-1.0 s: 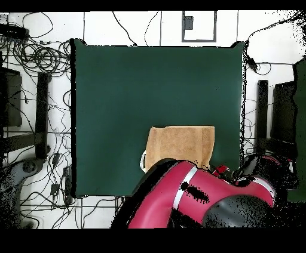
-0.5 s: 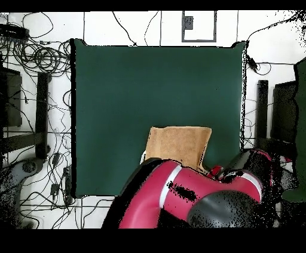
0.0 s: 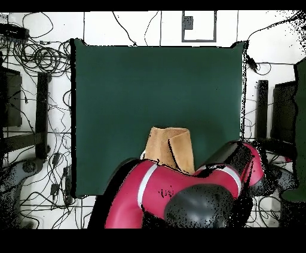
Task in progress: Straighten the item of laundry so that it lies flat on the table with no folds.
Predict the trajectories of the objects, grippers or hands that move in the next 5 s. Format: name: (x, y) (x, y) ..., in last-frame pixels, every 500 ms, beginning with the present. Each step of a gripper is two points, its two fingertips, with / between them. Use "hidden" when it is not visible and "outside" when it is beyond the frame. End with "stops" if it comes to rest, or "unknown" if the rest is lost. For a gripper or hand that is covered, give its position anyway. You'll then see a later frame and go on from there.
robot gripper: (176, 175)/(179, 173) (170, 177)/(173, 174) (176, 178)/(181, 175) (184, 180)/(192, 175) (203, 166)/(213, 163) (208, 163)/(220, 161) (195, 176)/(204, 171) (186, 176)/(195, 171) (182, 174)/(191, 168) (168, 178)/(177, 171) (162, 179)/(167, 175)

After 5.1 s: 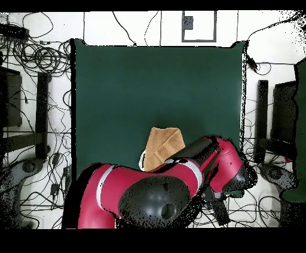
robot gripper: (161, 179)/(165, 176) (173, 180)/(177, 177) (186, 181)/(190, 178) (199, 181)/(203, 178) (199, 180)/(202, 177) (195, 180)/(199, 177) (190, 179)/(195, 175) (187, 178)/(194, 175) (186, 176)/(193, 174) (182, 174)/(190, 173) (183, 174)/(192, 172)

